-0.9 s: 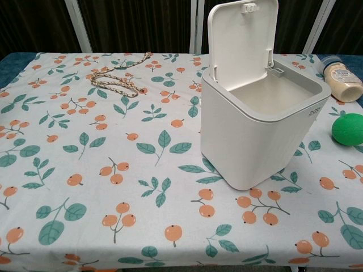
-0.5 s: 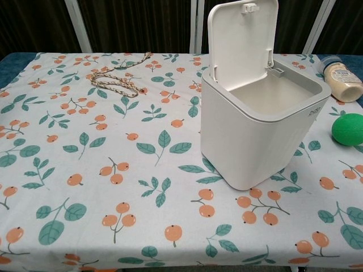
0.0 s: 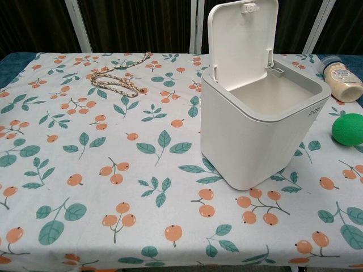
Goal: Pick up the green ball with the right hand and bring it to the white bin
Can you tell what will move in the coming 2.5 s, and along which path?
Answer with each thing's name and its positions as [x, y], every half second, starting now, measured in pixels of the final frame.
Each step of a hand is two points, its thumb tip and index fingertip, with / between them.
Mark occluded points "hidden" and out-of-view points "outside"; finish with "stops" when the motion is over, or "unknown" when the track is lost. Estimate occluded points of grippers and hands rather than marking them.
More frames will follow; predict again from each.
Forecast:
green ball: [349, 129] [349, 129] [349, 129] [351, 131] [362, 59] [316, 44]
black robot hand: outside [362, 133]/[341, 92] [358, 148]/[327, 103] [356, 147]/[333, 121] outside [302, 67]/[267, 24]

